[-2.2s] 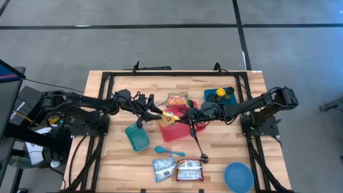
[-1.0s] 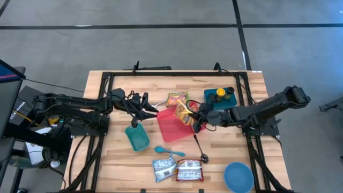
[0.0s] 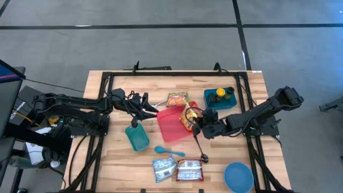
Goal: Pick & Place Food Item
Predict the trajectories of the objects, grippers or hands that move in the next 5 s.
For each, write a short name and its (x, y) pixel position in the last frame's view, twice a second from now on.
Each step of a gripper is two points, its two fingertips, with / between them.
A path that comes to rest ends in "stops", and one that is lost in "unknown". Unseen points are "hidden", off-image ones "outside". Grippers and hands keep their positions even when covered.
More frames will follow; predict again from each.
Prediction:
robot's right gripper: (194, 118)/(194, 118) (194, 119)/(194, 119) (194, 121)/(196, 120) (195, 121)/(197, 119) (197, 120)/(199, 118) (200, 113)/(202, 112) (196, 101)/(198, 100) (196, 95)/(198, 94) (190, 95)/(192, 95) stops

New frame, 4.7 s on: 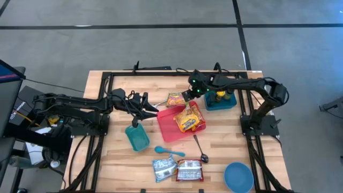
green and pink ramen packet: (177, 100) (177, 100) (177, 100) (177, 99) (176, 99) (175, 100) (174, 99) (173, 99) stops
robot's right gripper: (186, 96)/(188, 96) (187, 98)/(190, 97) (186, 99)/(192, 97) (185, 102)/(191, 100) (183, 104)/(188, 102) (183, 102)/(187, 100) (180, 99)/(182, 98) (179, 94)/(179, 94) (182, 93)/(183, 93) (181, 93)/(184, 91) (179, 96)/(181, 94)

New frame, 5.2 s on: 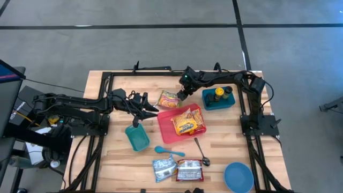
green and pink ramen packet: (169, 100) (169, 100) (170, 98) (171, 97) (173, 96) (174, 96) (175, 95) (177, 109) (178, 118) stops
robot's right gripper: (178, 97)/(181, 95) (178, 96)/(180, 95) (178, 95)/(179, 95) (178, 91)/(178, 91) (178, 87)/(178, 87) (178, 85)/(178, 85) (178, 88)/(178, 88) (180, 101)/(180, 101) (181, 111)/(181, 111) (181, 112)/(181, 112) (177, 117)/(177, 117)

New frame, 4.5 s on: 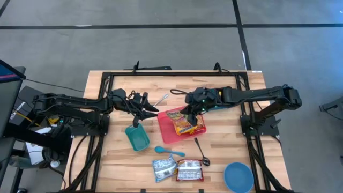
green and pink ramen packet: (179, 118) (178, 120) (177, 122) (177, 124) (177, 124) (177, 124) (173, 123) stops
robot's right gripper: (181, 112)/(181, 112) (177, 117)/(177, 117) (181, 118)/(181, 118) (183, 113)/(183, 113) (183, 113)/(183, 113) (184, 114)/(184, 114) (183, 115)/(184, 113) (184, 114)/(185, 112) (183, 109)/(184, 108) (184, 99)/(184, 98) (187, 91)/(187, 90)

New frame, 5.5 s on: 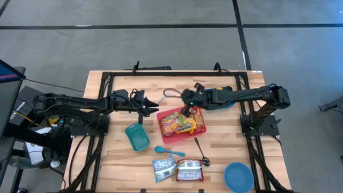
robot's left gripper: (159, 106)/(159, 109) (158, 107)/(159, 111) (156, 102)/(157, 105) (155, 99)/(156, 102) (155, 98)/(157, 101) (154, 95)/(156, 98) (158, 95)/(159, 98) (157, 95)/(158, 97) (158, 97)/(159, 100) (156, 98)/(158, 101) (155, 100)/(158, 104)
robot's right gripper: (183, 98)/(184, 97) (176, 115)/(176, 115) (175, 111)/(175, 111) (174, 105)/(174, 105) (177, 101)/(177, 101) (178, 98)/(178, 98) stops

